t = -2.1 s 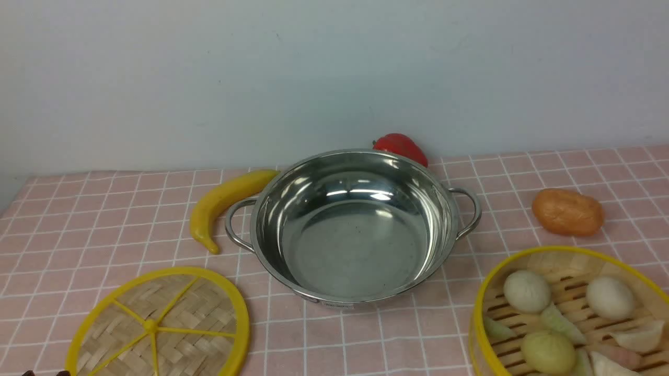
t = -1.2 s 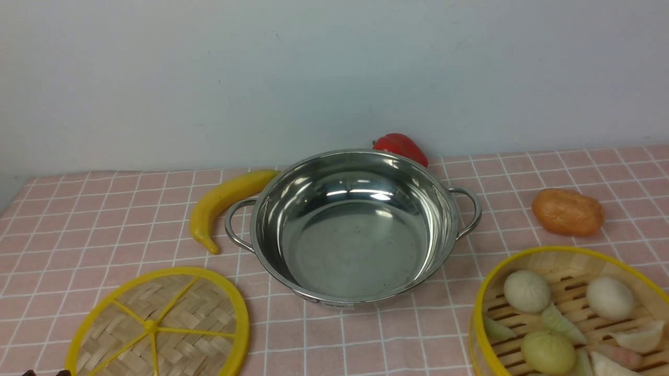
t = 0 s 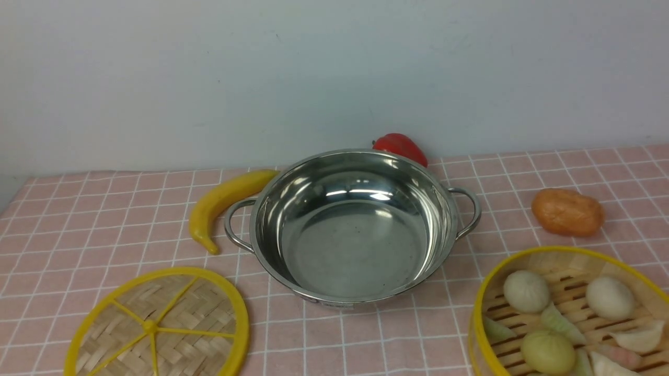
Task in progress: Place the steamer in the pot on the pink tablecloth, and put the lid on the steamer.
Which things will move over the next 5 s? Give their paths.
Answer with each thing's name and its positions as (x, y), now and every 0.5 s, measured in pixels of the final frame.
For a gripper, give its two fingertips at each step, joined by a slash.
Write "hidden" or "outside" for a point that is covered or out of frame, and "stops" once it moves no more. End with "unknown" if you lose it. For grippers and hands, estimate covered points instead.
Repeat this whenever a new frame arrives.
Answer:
bamboo steamer with buns and dumplings: (578, 334) (578, 334) (578, 334) (578, 334) (594, 339) (588, 284) (472, 187) (362, 195) (355, 220) (347, 225) (349, 228)
robot's left gripper: outside outside (65, 320)/(94, 320) (74, 312)/(101, 314) (74, 312)/(101, 314) (74, 314)/(101, 316) (74, 314)/(101, 317) (74, 314)/(101, 317) (75, 308)/(102, 310) (76, 303)/(103, 306) (94, 307)/(119, 309)
robot's right gripper: outside outside outside outside outside outside (544, 154)/(550, 154) (425, 157)/(430, 156) (422, 193)/(427, 192) (409, 201)/(418, 200) (404, 169)/(439, 162)

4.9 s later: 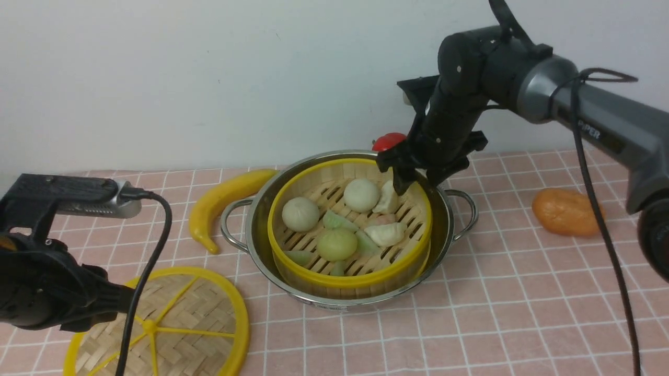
woven lid with yellow rim: (157, 335) (157, 335) (150, 341) (145, 239) (297, 195) (352, 180) (356, 168) (342, 164) (341, 205) (345, 213) (347, 217)
robot's left gripper: (87, 305)/(113, 307) (137, 309)/(159, 309) (150, 324)/(161, 324) (97, 214)/(111, 215) (323, 156)/(334, 161) (355, 160)/(365, 163) (351, 134)/(361, 138) (333, 130)/(344, 133) (338, 170)/(348, 174) (339, 184)/(349, 188) (346, 178)/(356, 181)
robot's right gripper: (400, 187)/(432, 181) outside outside outside outside outside outside outside stops

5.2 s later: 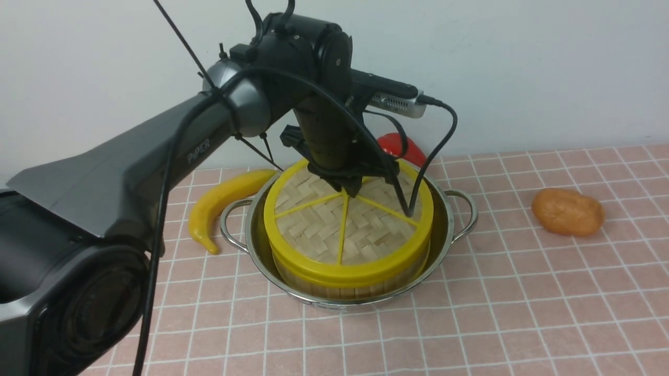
robot's left gripper: (346, 184)/(355, 188) (347, 189)/(357, 192) (332, 134)/(366, 149) outside (193, 150)/(193, 150) (175, 252)/(176, 252) (15, 221)/(17, 222) (1, 357)/(8, 357) outside/(10, 358) stops

